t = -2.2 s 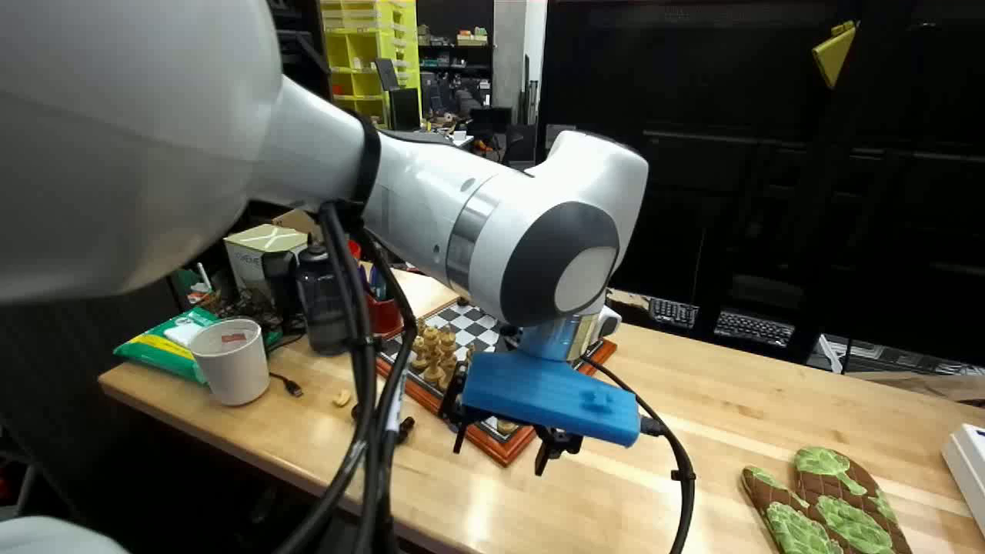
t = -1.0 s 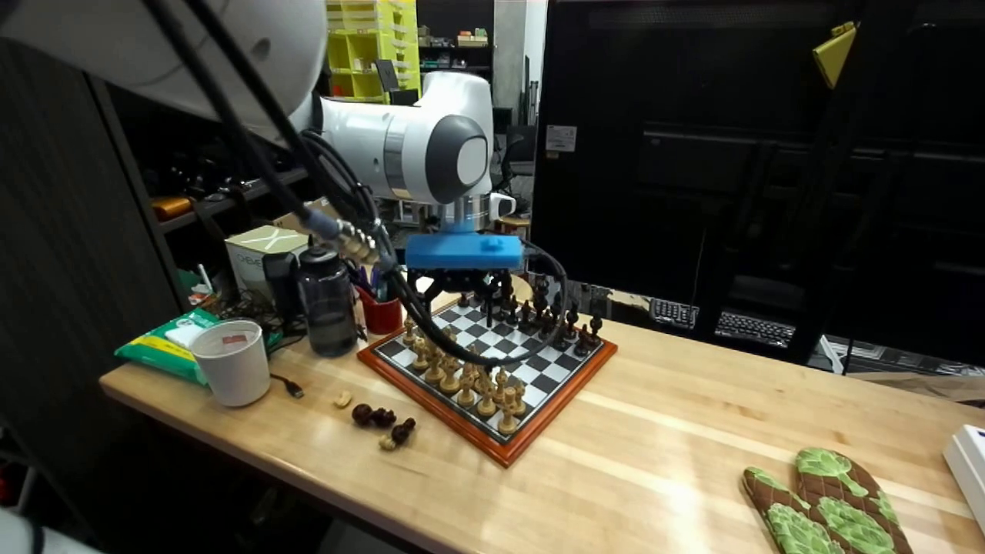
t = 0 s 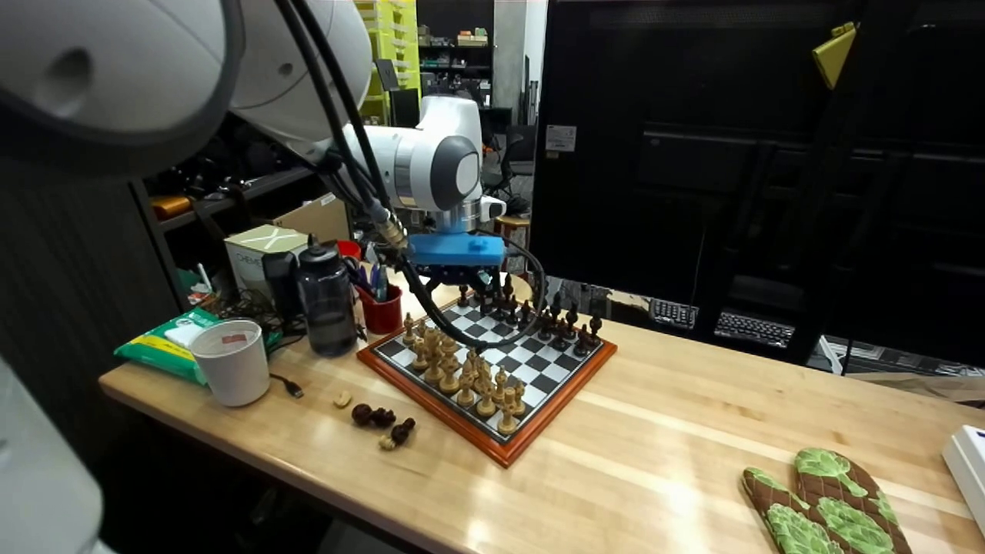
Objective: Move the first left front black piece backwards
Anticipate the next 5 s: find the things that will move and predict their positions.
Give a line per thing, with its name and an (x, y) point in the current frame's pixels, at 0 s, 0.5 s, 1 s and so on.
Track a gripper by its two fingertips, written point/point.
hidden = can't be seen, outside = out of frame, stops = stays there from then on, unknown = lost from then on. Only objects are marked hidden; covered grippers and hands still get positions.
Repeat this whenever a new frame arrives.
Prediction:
gripper: (482, 315)/(433, 314) (476, 310)/(431, 308) (464, 294)/(422, 293) (462, 294)/(420, 293) (459, 301)/(420, 297) (454, 297)/(418, 291) (451, 290)/(416, 284) (457, 282)/(422, 278) (460, 278)/(426, 274) (450, 280)/(415, 276) (441, 278)/(406, 273)

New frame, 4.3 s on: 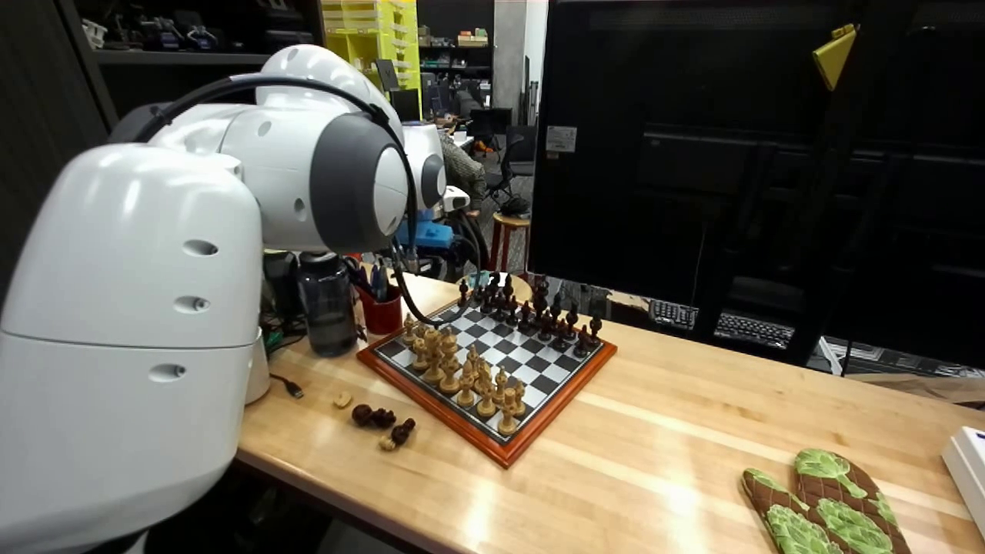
gripper: (455, 278)/(421, 275) (444, 279)/(409, 275) (438, 276)/(403, 272) (441, 278)/(407, 273) (443, 281)/(410, 275) (448, 285)/(415, 279) (450, 291)/(417, 284) (451, 287)/(418, 281) (457, 282)/(424, 276) (466, 281)/(433, 275) (473, 283)/(441, 276)

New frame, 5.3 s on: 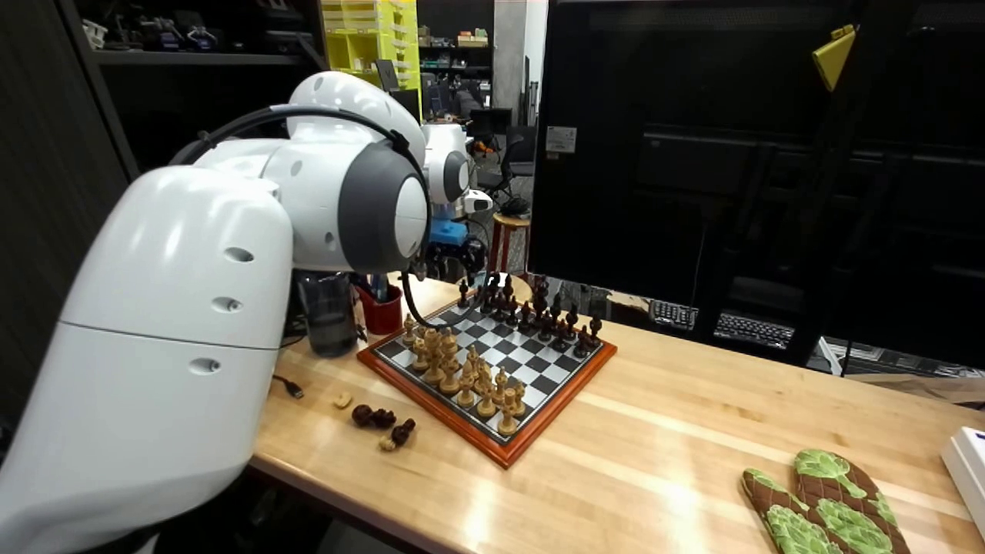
gripper: (471, 284)/(445, 279) (464, 285)/(455, 283) (465, 285)/(456, 283) (467, 282)/(459, 280) (470, 281)/(462, 279) stops

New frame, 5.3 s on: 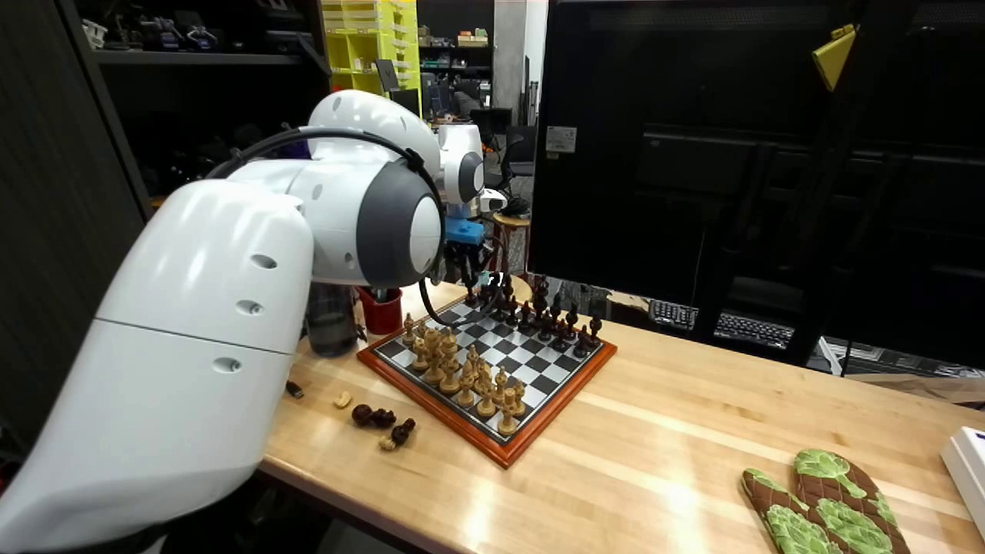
gripper: (475, 283)/(467, 281) (476, 284)/(467, 282) (476, 285)/(468, 284) (476, 286)/(468, 284) (476, 286)/(468, 284) (476, 285)/(468, 284) (477, 285)/(468, 283) (477, 285)/(468, 283) (482, 285)/(463, 281) (488, 280)/(455, 275) (484, 268)/(451, 263)

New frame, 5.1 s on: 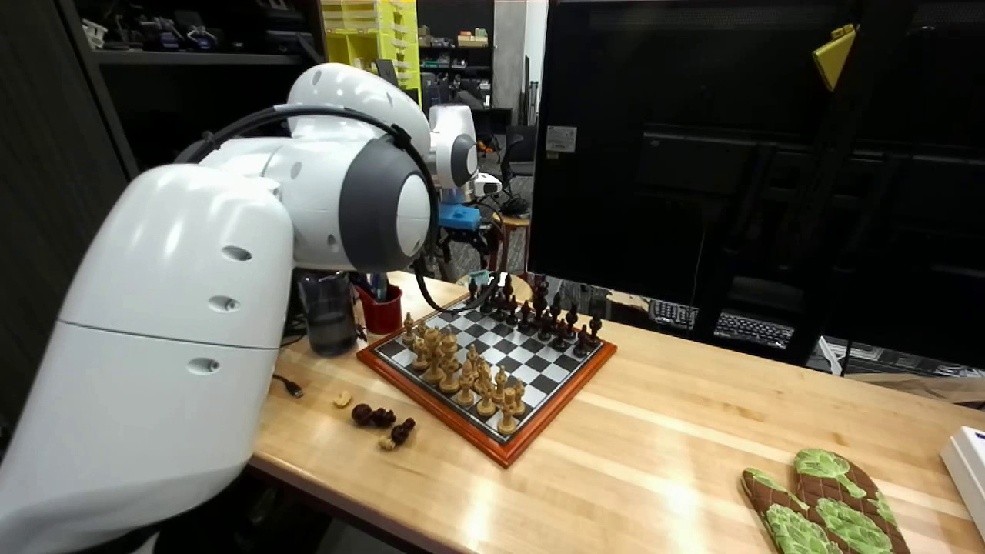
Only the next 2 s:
gripper: (484, 267)/(450, 262) (480, 251)/(446, 246) (465, 255)/(429, 248) (432, 273)/(394, 264) (415, 287)/(375, 278)

